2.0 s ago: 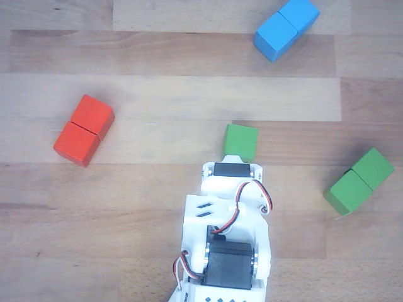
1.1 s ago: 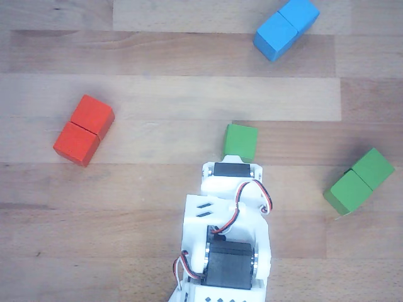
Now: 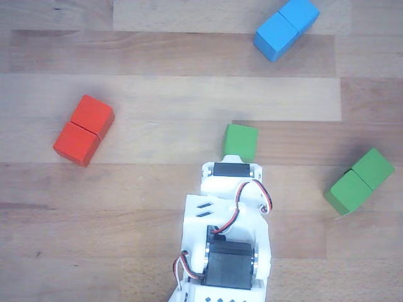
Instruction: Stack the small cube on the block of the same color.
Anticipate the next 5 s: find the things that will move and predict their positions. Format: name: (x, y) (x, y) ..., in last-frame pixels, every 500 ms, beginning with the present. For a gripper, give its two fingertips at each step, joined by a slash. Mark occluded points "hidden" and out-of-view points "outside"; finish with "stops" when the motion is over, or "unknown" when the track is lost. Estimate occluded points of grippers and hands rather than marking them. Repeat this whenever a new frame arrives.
white robot gripper: (232, 166)/(231, 172) (235, 156)/(234, 162) (238, 147)/(237, 153) (240, 138)/(239, 145) (243, 130)/(242, 137) (243, 130)/(242, 142) (243, 120)/(242, 147) (245, 111)/(243, 151) (249, 121)/(245, 161) (250, 125)/(246, 164) (249, 125)/(245, 162)

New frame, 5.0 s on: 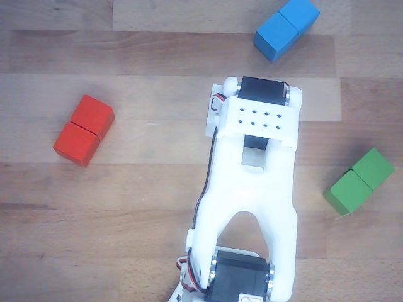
white robot gripper: (249, 125)/(245, 162) (248, 131)/(245, 159) (247, 134)/(245, 159) (262, 115)/(258, 141) (320, 127)/(308, 150) (360, 147)/(341, 166) (362, 159)/(341, 178) (355, 165)/(334, 184) stops

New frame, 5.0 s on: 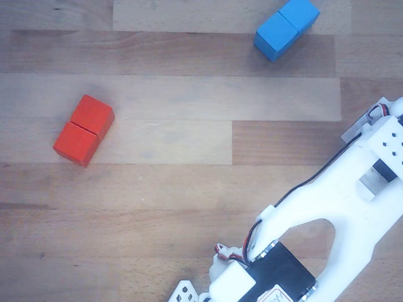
small green cube: hidden hidden (340, 155) (316, 116) (312, 110) stops
white robot gripper: (353, 165)/(332, 184) (360, 159)/(334, 183) (372, 148)/(339, 180) (379, 137)/(340, 176) (366, 115)/(329, 160) (307, 82)/(292, 137) (267, 88)/(262, 142) (265, 92)/(258, 147) (262, 99)/(253, 153) (263, 99)/(252, 154) (262, 103)/(250, 158)

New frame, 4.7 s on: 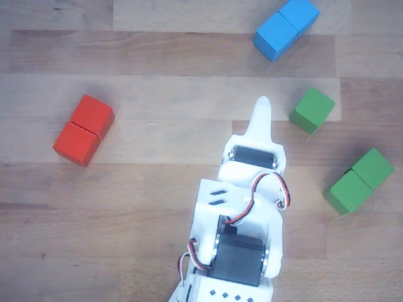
white robot gripper: (264, 98)/(252, 154) (261, 106)/(249, 161) (258, 113)/(247, 168) (252, 118)/(243, 172) (247, 116)/(239, 171) (247, 119)/(239, 171) (242, 148)/(239, 172) (240, 165)/(239, 172) (240, 165)/(239, 172) (247, 160)/(246, 166) (266, 134)/(264, 140)

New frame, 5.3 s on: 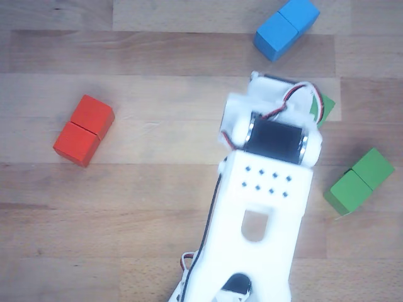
white robot gripper: (278, 108)/(276, 115) (302, 111)/(300, 118) (314, 108)/(308, 122) (323, 96)/(311, 125) (323, 93)/(308, 127) (322, 94)/(306, 127) (319, 95)/(305, 127) (319, 95)/(306, 123) (321, 93)/(310, 118) (336, 96)/(323, 121) (371, 108)/(355, 130)

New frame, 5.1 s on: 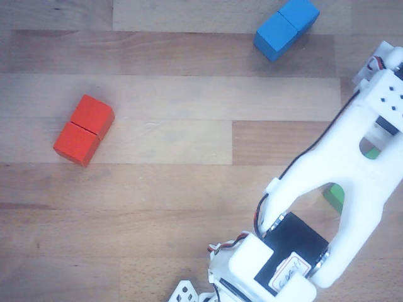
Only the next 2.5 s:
white robot gripper: (378, 110)/(361, 131) (396, 143)/(375, 162) (377, 157)/(356, 175) (369, 162)/(348, 181) (371, 166)/(349, 184) (372, 170)/(350, 188)

